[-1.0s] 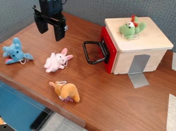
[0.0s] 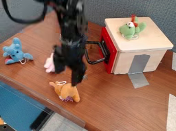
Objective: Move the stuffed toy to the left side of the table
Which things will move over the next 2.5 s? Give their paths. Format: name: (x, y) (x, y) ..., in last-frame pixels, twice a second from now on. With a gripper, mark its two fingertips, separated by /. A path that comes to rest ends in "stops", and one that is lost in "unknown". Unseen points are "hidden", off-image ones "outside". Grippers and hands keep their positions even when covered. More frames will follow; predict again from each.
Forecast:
orange stuffed toy: (66, 91) (65, 93) (66, 76) (57, 38) (46, 22) (40, 33)
black robot gripper: (60, 72)/(75, 85) (54, 89)/(65, 101) (53, 77)/(62, 85) (46, 43)/(55, 47) (37, 28)/(46, 31) (31, 37)/(44, 42)

